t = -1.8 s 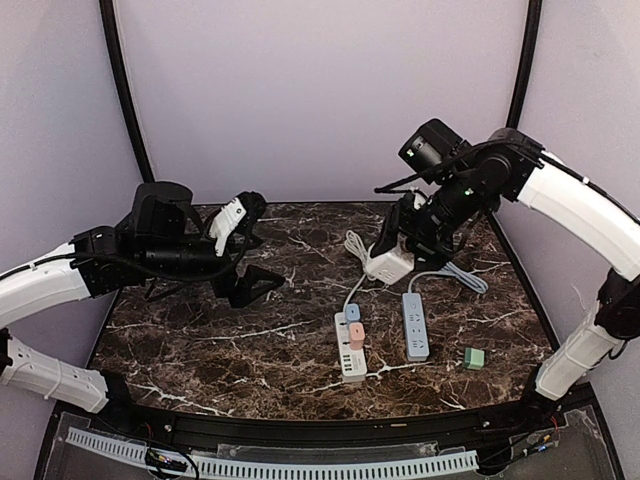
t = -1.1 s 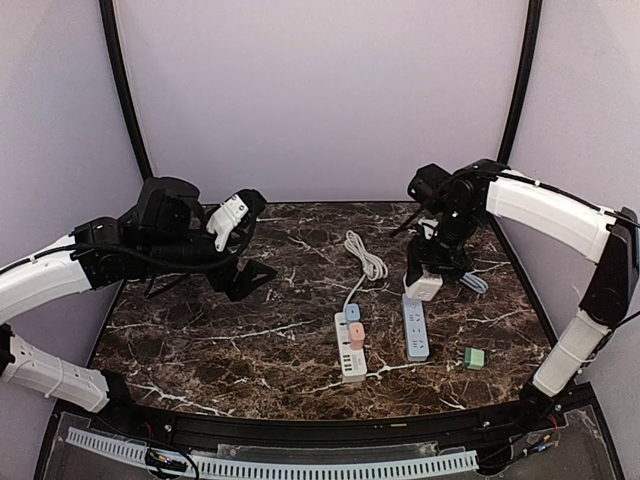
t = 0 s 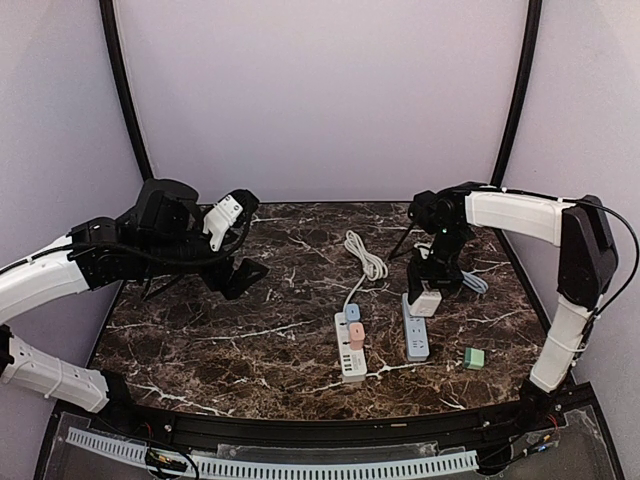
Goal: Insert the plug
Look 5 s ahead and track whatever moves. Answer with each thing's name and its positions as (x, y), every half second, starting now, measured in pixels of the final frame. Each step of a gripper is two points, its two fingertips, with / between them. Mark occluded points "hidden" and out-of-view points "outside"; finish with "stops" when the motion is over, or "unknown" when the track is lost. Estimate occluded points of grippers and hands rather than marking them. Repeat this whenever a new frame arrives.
robot's left gripper: (236, 238)/(266, 272) (237, 239)/(267, 272) (236, 239)/(266, 273) (235, 240)/(265, 274) (235, 240)/(265, 274) (228, 239)/(258, 274) (211, 232)/(246, 256) (179, 238)/(212, 261) (159, 249)/(189, 274) (179, 248)/(215, 271) (204, 242)/(241, 264)

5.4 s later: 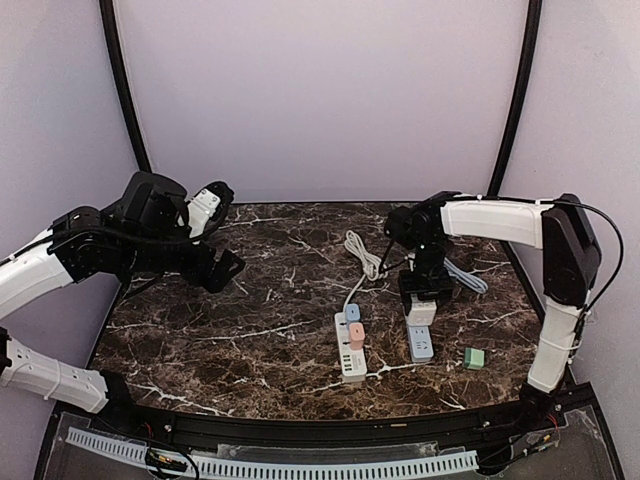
robot's left gripper: (208, 238)/(243, 265) (196, 236)/(231, 265) (196, 235)/(231, 266) (196, 236)/(232, 264) (197, 234)/(234, 261) (199, 233)/(236, 260) (200, 233)/(236, 259) (198, 232)/(235, 257) (200, 231)/(237, 257) (217, 236)/(252, 262) (224, 240)/(259, 266)
robot's right gripper: (408, 314)/(432, 312) (406, 317)/(431, 315) (407, 321)/(431, 318) (407, 322)/(430, 320) (407, 321)/(430, 319) (406, 317)/(429, 316) (402, 317)/(431, 316) (392, 311)/(433, 311) (410, 302)/(452, 305) (448, 332)/(487, 337) (458, 353)/(492, 360)

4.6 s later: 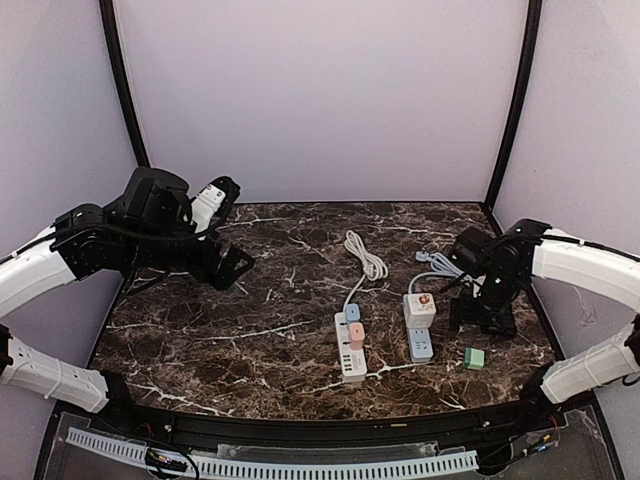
green plug: (473, 358) (473, 358) (473, 358) (473, 358) (460, 344) (444, 309) (417, 277) (377, 270) (344, 269) (343, 270) (342, 259)
robot's left gripper: (218, 237)/(253, 263) (224, 241)/(259, 266) (224, 241)/(259, 266) (224, 241)/(259, 266) (225, 241)/(259, 267) (250, 246)/(278, 277) (294, 247)/(310, 285) (322, 241)/(328, 286) (330, 244)/(335, 278) (331, 249)/(335, 274) (333, 255)/(335, 268)
robot's right gripper: (452, 336)/(490, 341) (458, 354)/(492, 361) (456, 353)/(484, 360) (457, 356)/(481, 362) (445, 346)/(468, 351) (429, 310)/(452, 319) (406, 261)/(426, 275) (351, 261)/(373, 276) (323, 263)/(347, 278) stops

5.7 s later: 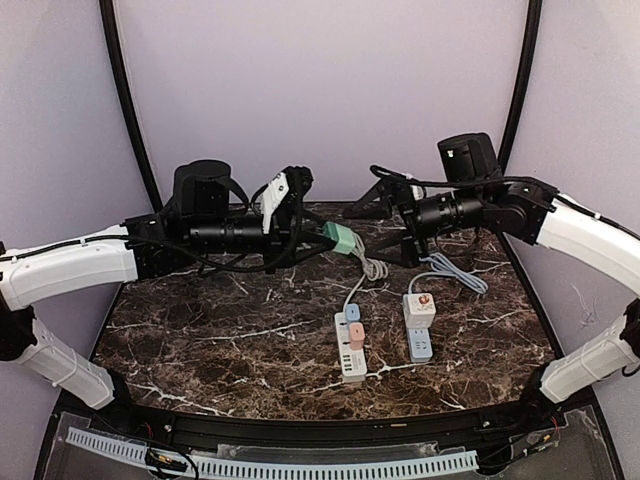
green plug: (339, 238) (346, 206) (348, 204) (350, 201) (350, 198) (349, 201) (347, 200) (348, 210) (361, 220) (374, 241) (392, 263)
robot's left gripper: (328, 228)/(332, 243) (330, 193)/(333, 207) (333, 194)/(334, 207) (334, 190)/(336, 204) (334, 188)/(336, 201) (333, 191)/(335, 205) (331, 188)/(334, 210) (308, 186)/(322, 224) (282, 192)/(306, 222) (241, 210)/(280, 219) (227, 262)/(266, 258)
robot's right gripper: (344, 215)/(365, 253) (348, 184)/(352, 223) (349, 176)/(348, 211) (342, 184)/(341, 213) (342, 187)/(341, 210) (342, 189)/(341, 212) (340, 196)/(340, 210) (342, 204)/(342, 216) (356, 214)/(359, 225) (367, 237)/(372, 246) (385, 262)/(392, 269)

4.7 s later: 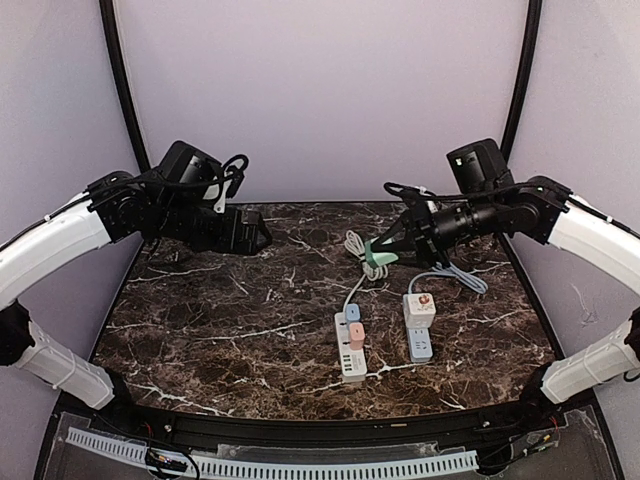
green plug: (380, 253) (402, 272) (420, 299) (433, 327) (430, 337) stops
robot's left gripper: (230, 240)/(271, 241) (232, 271)/(269, 264) (247, 263)/(281, 259) (250, 263)/(282, 264) (245, 259)/(277, 263) stops
robot's right gripper: (374, 249)/(380, 257) (395, 269)/(403, 275) (413, 294)/(422, 298) (426, 328)/(435, 331) (422, 340)/(431, 341) stops

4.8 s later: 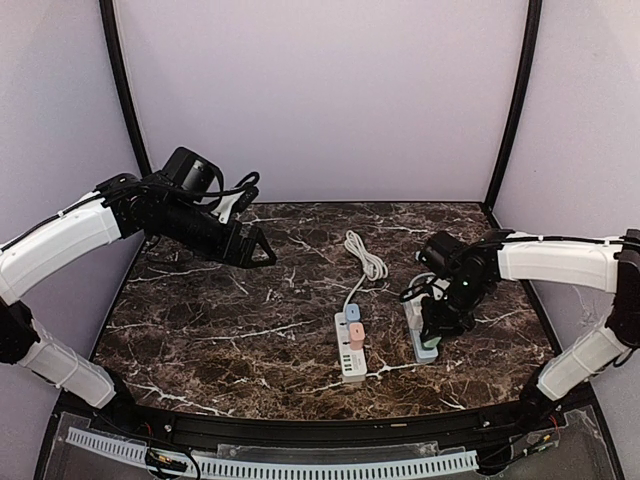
robot's left gripper: (243, 256)/(274, 261) (243, 256)/(274, 261) (242, 256)/(274, 261) (242, 255)/(274, 261) (241, 255)/(274, 261) (241, 255)/(274, 261) (240, 257)/(272, 263) (240, 257)/(273, 262) (234, 252)/(268, 254) (183, 210)/(224, 216) (120, 213)/(165, 224)
robot's right gripper: (425, 338)/(434, 338) (422, 339)/(431, 340) (420, 341)/(430, 341) (419, 343)/(428, 342) (418, 345)/(428, 344) (419, 348)/(429, 347) (418, 345)/(428, 344) (407, 352)/(437, 349) (401, 308)/(445, 307) (403, 230)/(447, 232) (444, 175)/(483, 193)

